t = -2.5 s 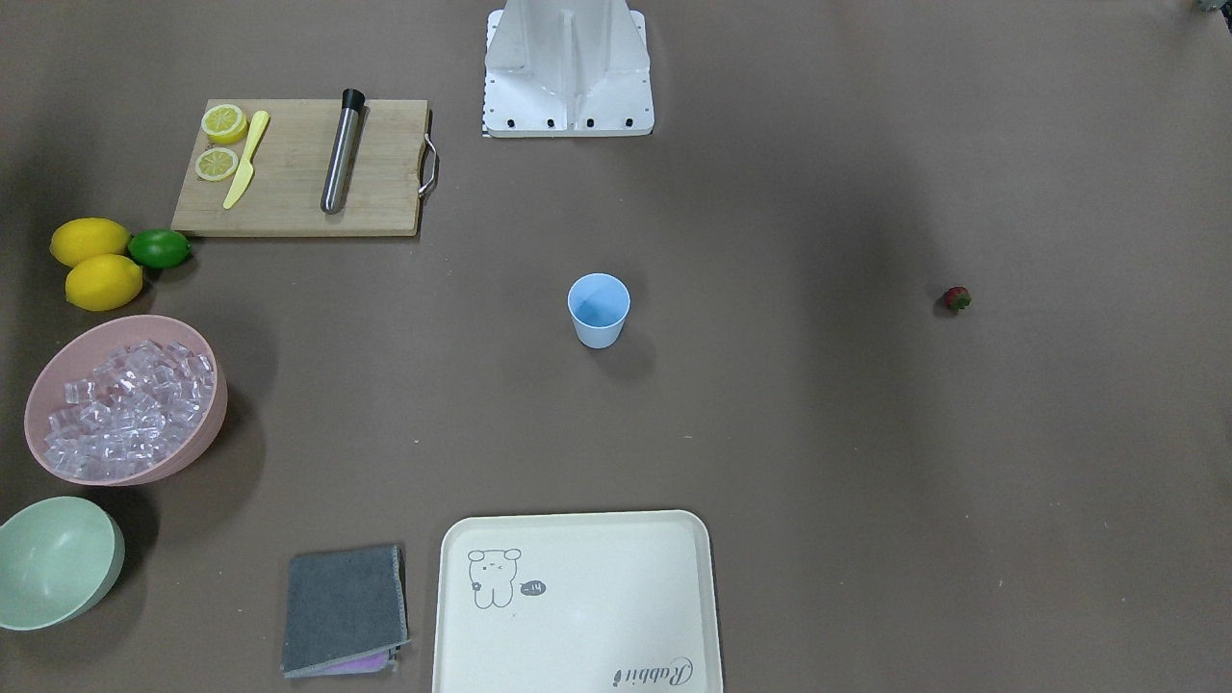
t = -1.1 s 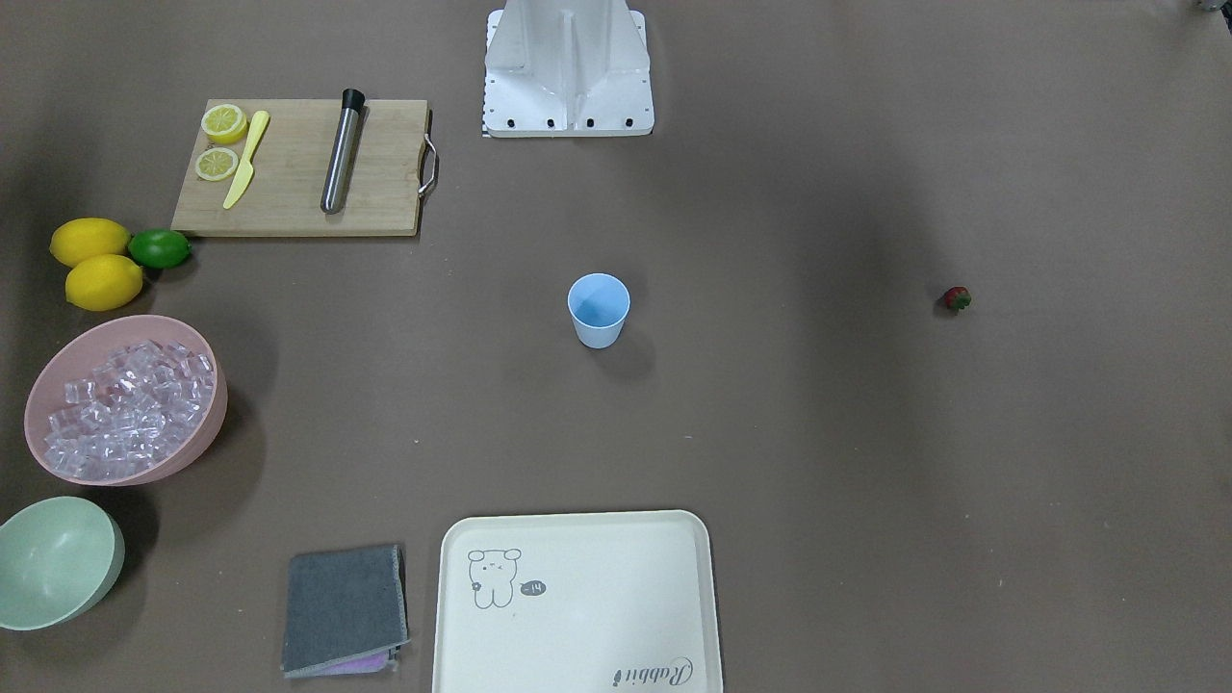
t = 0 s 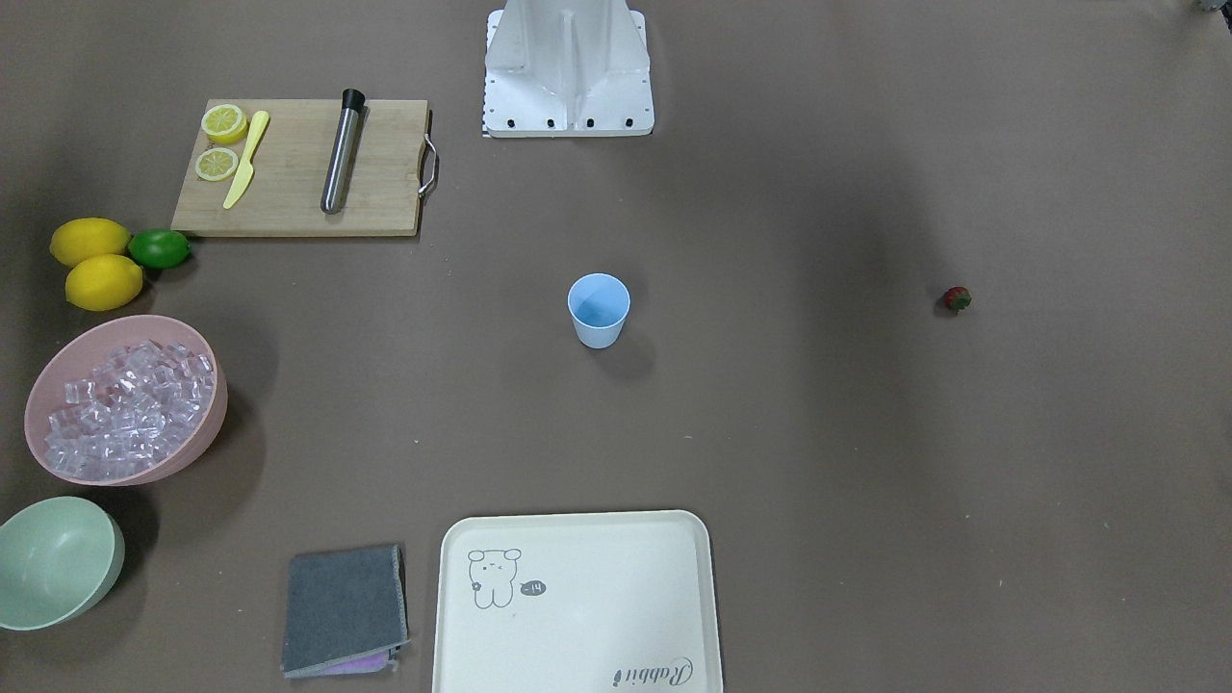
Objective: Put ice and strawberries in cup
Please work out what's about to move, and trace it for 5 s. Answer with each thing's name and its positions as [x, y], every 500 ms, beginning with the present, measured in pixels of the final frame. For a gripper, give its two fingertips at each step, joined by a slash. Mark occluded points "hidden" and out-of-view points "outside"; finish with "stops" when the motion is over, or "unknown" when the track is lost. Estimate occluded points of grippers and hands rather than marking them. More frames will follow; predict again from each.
clear ice cube: [96, 462] [96, 462] [96, 462] [96, 462] [96, 462] [96, 462] [96, 462] [96, 462] [96, 462] [96, 465] [143, 450]
robot gripper: outside outside [9, 483]/[19, 467] [45, 476]/[55, 462] [82, 470]/[92, 456] [107, 465]/[117, 452] [110, 464]/[119, 450] [103, 463]/[113, 450] [96, 462]/[107, 449] [97, 463]/[109, 450] [144, 450]/[158, 437]

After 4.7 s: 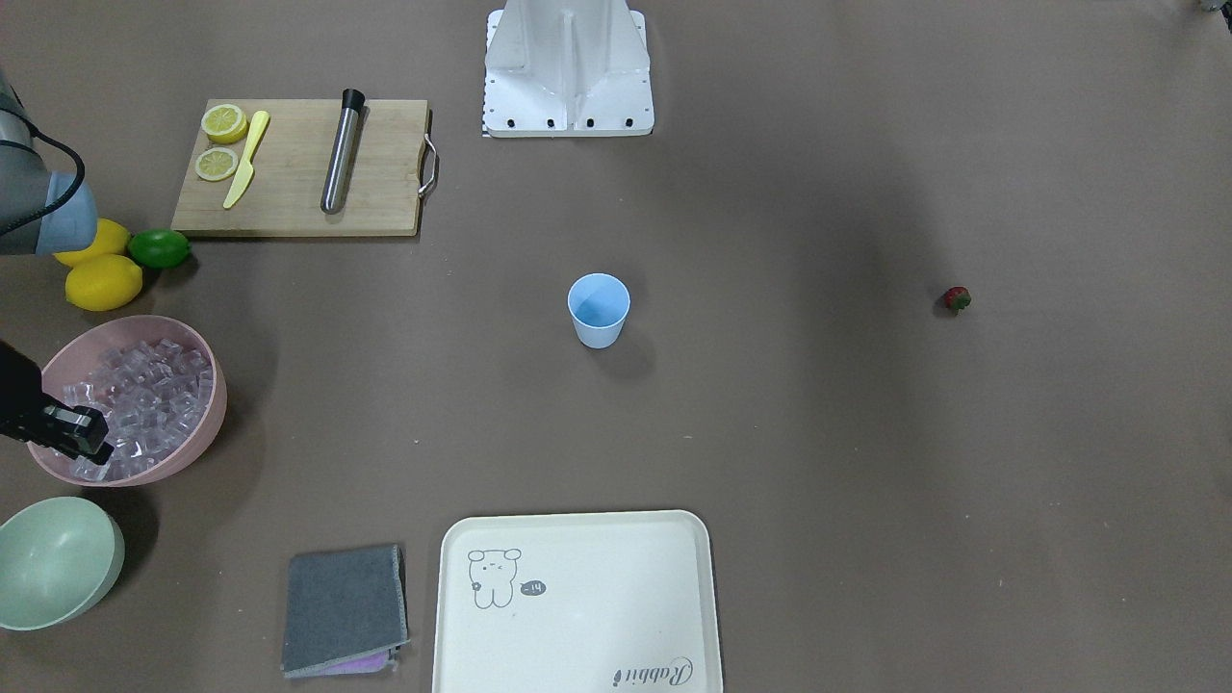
clear ice cube: [96, 466] [164, 444] [237, 421] [375, 387] [485, 344] [585, 298] [603, 297] [601, 307] stops
robot gripper: [98, 464]/[110, 450] [164, 444]/[179, 431] [236, 422]/[254, 411] [367, 383]/[387, 379] [475, 338]/[497, 337] [573, 292]/[596, 292] [588, 285]/[614, 286] [582, 288]/[611, 289] [568, 293]/[600, 295] [459, 333]/[473, 326] [349, 373]/[345, 356]

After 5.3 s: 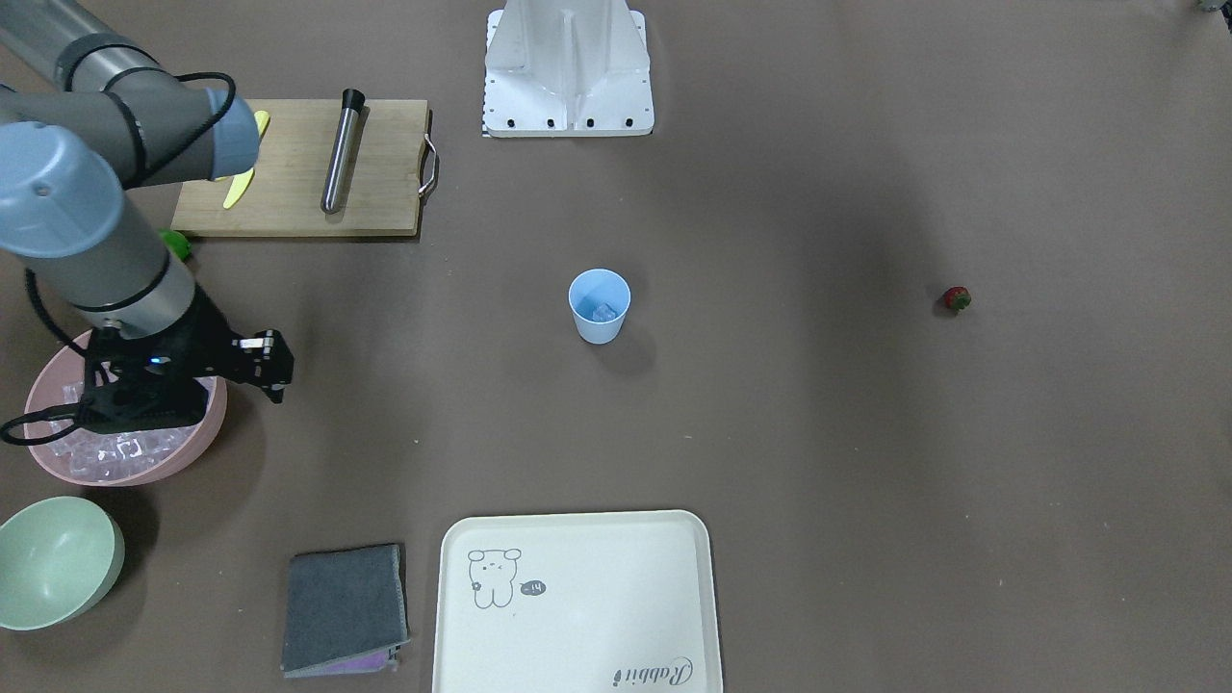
clear ice cube: hidden [150, 395] [150, 395] [150, 395] [150, 395] [151, 395] [151, 396] [168, 393] [264, 368] [361, 343] [540, 291]
robot gripper: [275, 400]/[260, 377] [128, 396]/[178, 377] [82, 396]/[154, 379] [96, 399]/[163, 383] [110, 402]/[172, 387] [120, 400]/[171, 388] [129, 397]/[168, 390] [152, 390]/[181, 387] [249, 364]/[278, 362] [346, 338]/[375, 338] [528, 289]/[552, 287]

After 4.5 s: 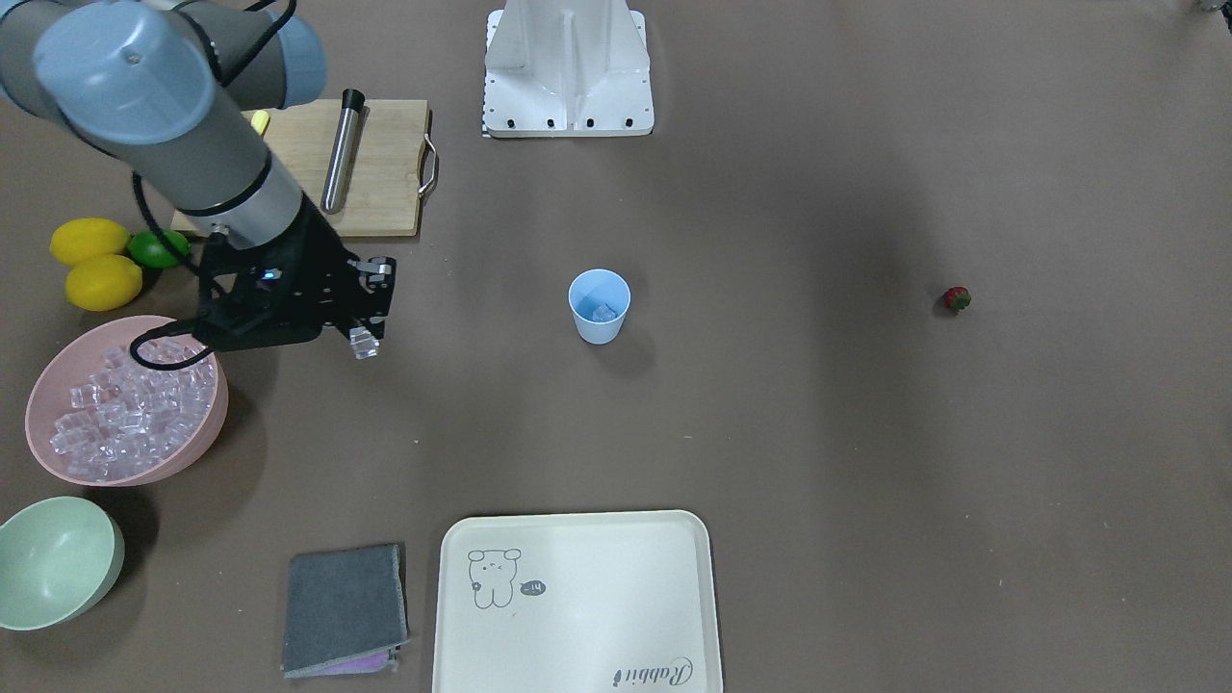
clear ice cube: [364, 343] [545, 290] [571, 283] [581, 281] [590, 281] [599, 291] [596, 307] stops
robot gripper: [348, 337]/[377, 337] [533, 288]/[557, 286] [560, 281]/[583, 280] [569, 279]/[592, 278] [579, 279]/[602, 279] [587, 289]/[610, 289] [583, 289]/[623, 289] [501, 296]/[567, 295] [384, 308]/[476, 304] [217, 342]/[311, 327] [107, 366]/[199, 343]

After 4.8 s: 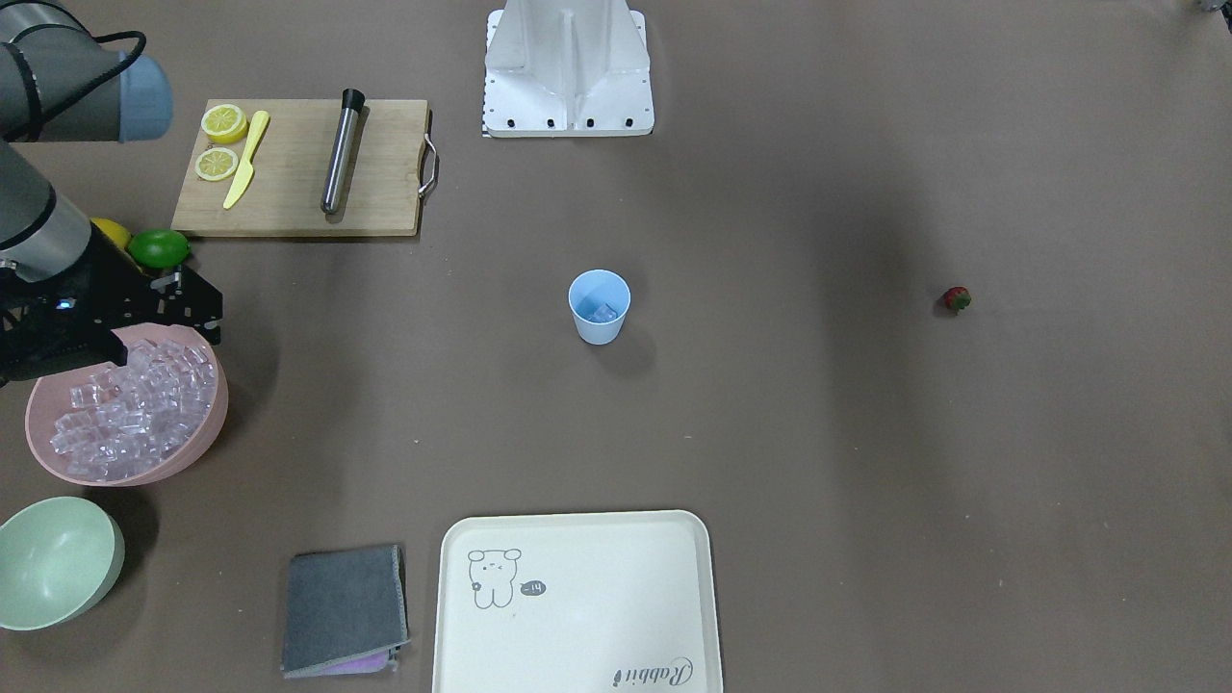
robot gripper: [121, 362]/[216, 341] [87, 371]/[176, 347] [68, 378]/[149, 352] [74, 379]/[146, 356] [84, 379]/[146, 359] [99, 378]/[151, 361] [104, 376]/[152, 361] [107, 375]/[152, 361] [110, 373]/[152, 360] [115, 371]/[151, 360] [120, 370]/[151, 360]

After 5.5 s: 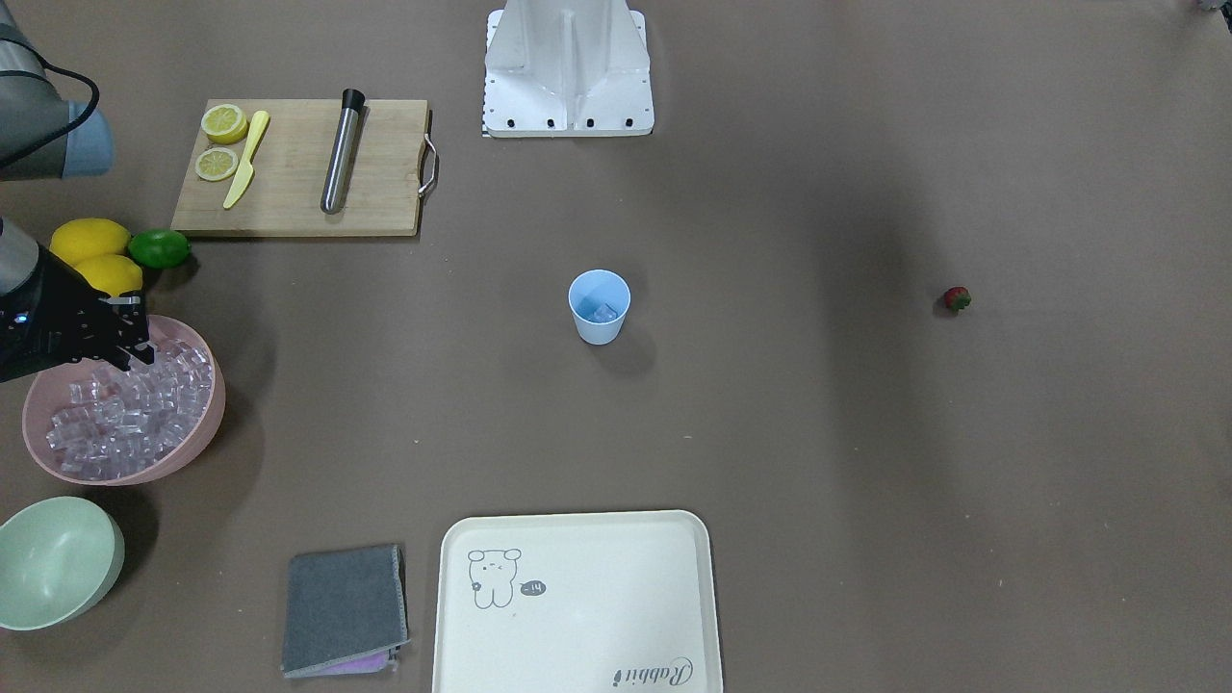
clear ice cube: [139, 366] [176, 366] [212, 366] [364, 325] [542, 275] [569, 273] [580, 277] [590, 281] [592, 290] [593, 300] [593, 306]
robot gripper: [125, 368]/[150, 360] [160, 368]/[186, 361] [196, 368]/[222, 362] [348, 327]/[375, 324] [528, 277]/[555, 276] [556, 275]/[582, 275] [566, 279]/[592, 279] [576, 283]/[601, 283] [533, 295]/[579, 293] [482, 308]/[552, 305] [452, 316]/[537, 312]

